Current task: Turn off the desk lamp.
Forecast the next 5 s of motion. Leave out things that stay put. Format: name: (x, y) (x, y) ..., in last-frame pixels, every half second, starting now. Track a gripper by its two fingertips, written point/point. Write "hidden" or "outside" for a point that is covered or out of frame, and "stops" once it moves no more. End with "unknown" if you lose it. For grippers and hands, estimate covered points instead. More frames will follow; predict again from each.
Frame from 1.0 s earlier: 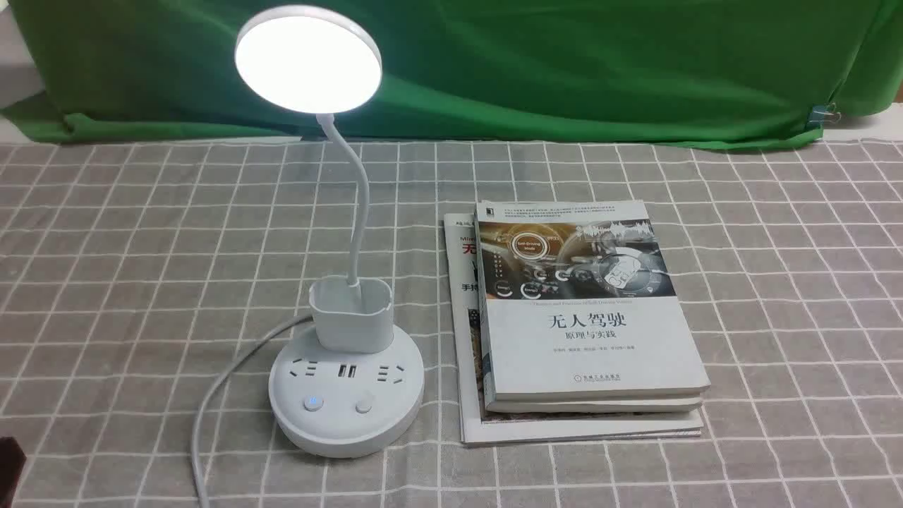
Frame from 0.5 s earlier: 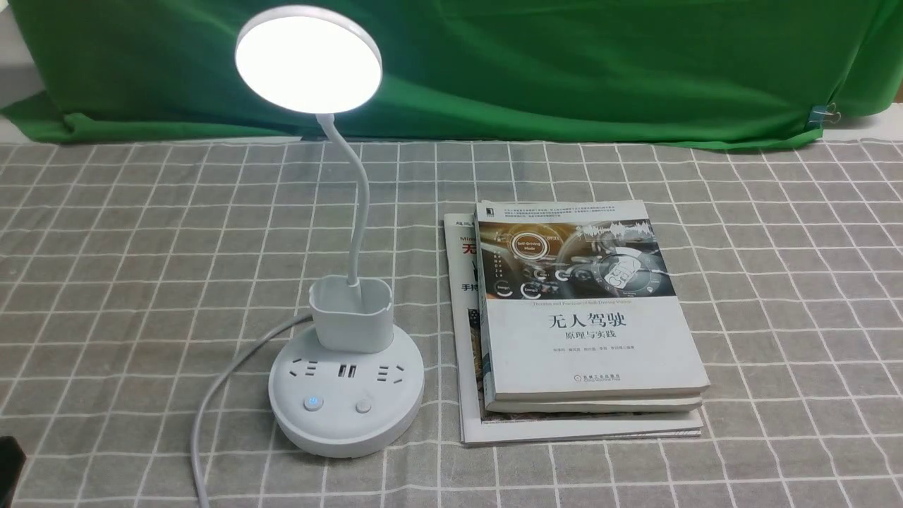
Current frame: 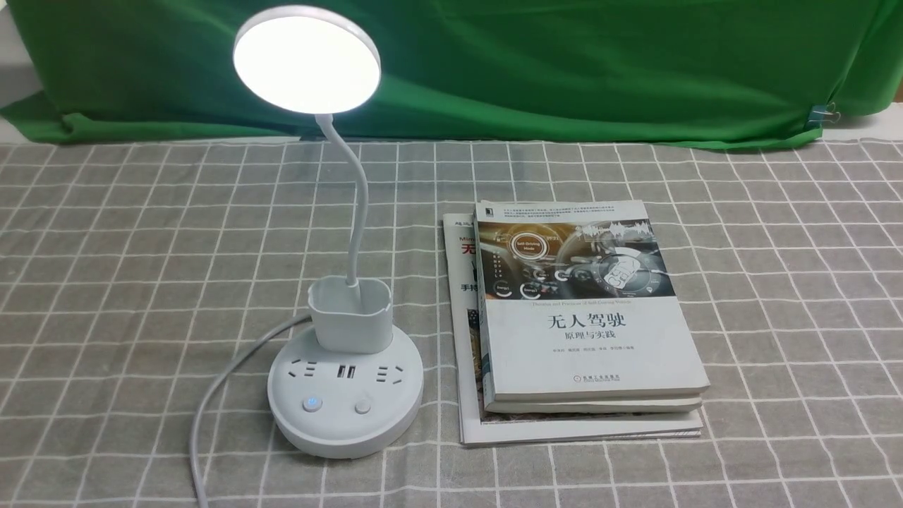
robot's left gripper: outside (59, 409)/(60, 409) (301, 412)/(301, 412) (366, 393)/(366, 393) (367, 413)/(367, 413) (363, 390)/(363, 390) (367, 409)/(367, 409) (367, 377)/(367, 377) (375, 395)/(375, 395) (278, 411)/(278, 411) (224, 442)/(224, 442)

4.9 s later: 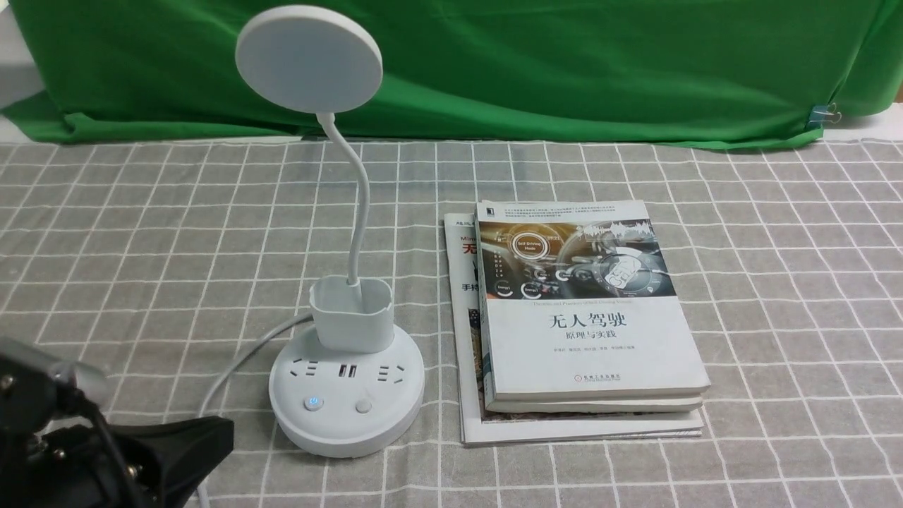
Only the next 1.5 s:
robot's left gripper: (225, 442)/(225, 442) (214, 413)/(214, 413) outside (29, 467)/(29, 467)

